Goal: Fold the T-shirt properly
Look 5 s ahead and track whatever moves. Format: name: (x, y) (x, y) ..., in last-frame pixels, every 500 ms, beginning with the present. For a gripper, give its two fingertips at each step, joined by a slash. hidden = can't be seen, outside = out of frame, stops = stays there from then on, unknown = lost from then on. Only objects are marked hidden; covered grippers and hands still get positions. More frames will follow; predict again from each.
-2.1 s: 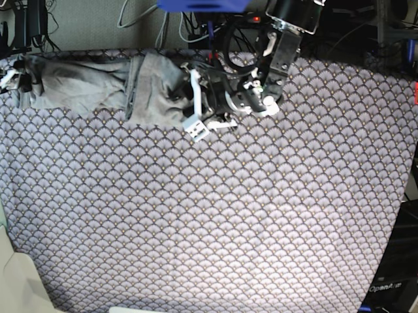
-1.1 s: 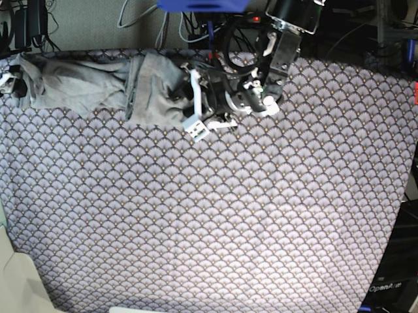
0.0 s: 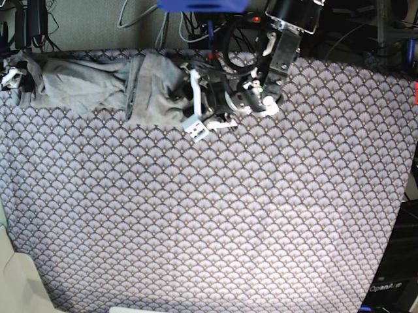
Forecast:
grey T-shirt: (124, 88) (124, 88) (130, 89) (140, 90) (150, 91) (159, 91) (165, 92) (170, 92) (173, 93) stops
robot's left gripper: (188, 111)/(177, 97) (188, 111)/(177, 97) (189, 111)/(177, 97) (189, 111)/(177, 97) (191, 112)/(179, 98) (202, 128)/(189, 114) (221, 130)/(207, 117) (239, 128)/(224, 116) (241, 124)/(226, 112) (246, 119)/(232, 108) (246, 120)/(231, 108)
robot's right gripper: (34, 88)/(16, 87) (34, 87)/(31, 87) (43, 91)/(40, 92) (57, 108)/(54, 109) (96, 117)/(93, 119) (122, 111)/(119, 113) (148, 109)/(145, 110) (171, 116)/(168, 118) (202, 111)/(199, 114) (212, 125)/(210, 128) (219, 117)/(216, 119)

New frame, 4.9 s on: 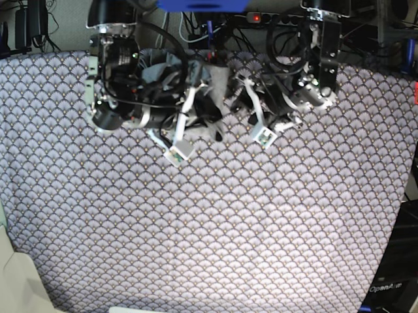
robot's left gripper: (246, 120)/(231, 108) (246, 119)/(232, 108) (251, 118)/(237, 107) (249, 123)/(235, 110) (219, 131)/(206, 116) (217, 119)/(204, 105) (216, 114)/(203, 102) (215, 117)/(203, 105) (236, 121)/(224, 107) (240, 123)/(228, 109) (238, 139)/(225, 124)
robot's right gripper: (218, 117)/(215, 119) (234, 103)/(221, 118) (165, 144)/(153, 157) (119, 106)/(114, 108) (121, 104)/(119, 106) (121, 102)/(119, 104) (124, 105)/(122, 107) (149, 94)/(146, 96) (152, 74)/(150, 76) (144, 81)/(142, 83) (141, 82)/(139, 84)

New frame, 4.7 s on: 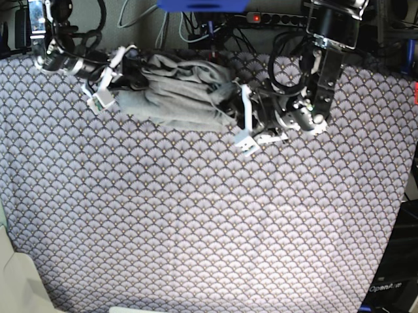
grey T-shirt: (175, 93) (174, 93) (174, 92) (173, 92) (169, 92) (163, 97) (160, 102) (160, 103) (158, 103) (155, 106) (154, 110)
robot's left gripper: (240, 123)/(228, 110) (249, 146)/(236, 131) (256, 129)/(242, 114) (242, 112)/(229, 98) (228, 107)/(215, 93) (202, 121)/(189, 108) (219, 159)/(205, 146) (244, 107)/(231, 92) (208, 95)/(197, 81) (201, 107)/(190, 93) (187, 136)/(176, 123)
robot's right gripper: (143, 83)/(141, 84) (140, 83)/(138, 84) (110, 90)/(108, 91) (104, 85)/(101, 87) (112, 80)/(110, 81) (134, 66)/(132, 68) (131, 69)/(129, 71) (118, 82)/(115, 84) (92, 95)/(90, 96) (98, 103)/(96, 104) (129, 77)/(127, 79)

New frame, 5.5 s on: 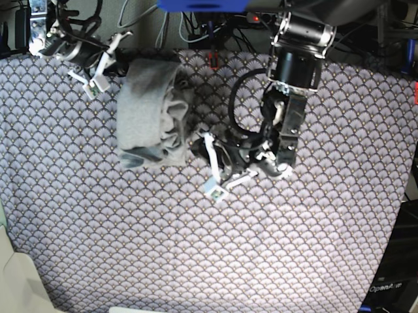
robot's left gripper: (206, 159)/(193, 148) (292, 141)/(278, 130) (316, 96)/(301, 84) (314, 76)/(299, 64) (306, 47)/(291, 35) (279, 2)/outside outside outside outside (268, 7)/(268, 7) (269, 12)/(268, 12)
robot's right gripper: (131, 71)/(129, 73) (78, 87)/(76, 88) (67, 64)/(65, 65) (36, 48)/(34, 48) (26, 20)/(24, 20) outside outside outside outside outside outside

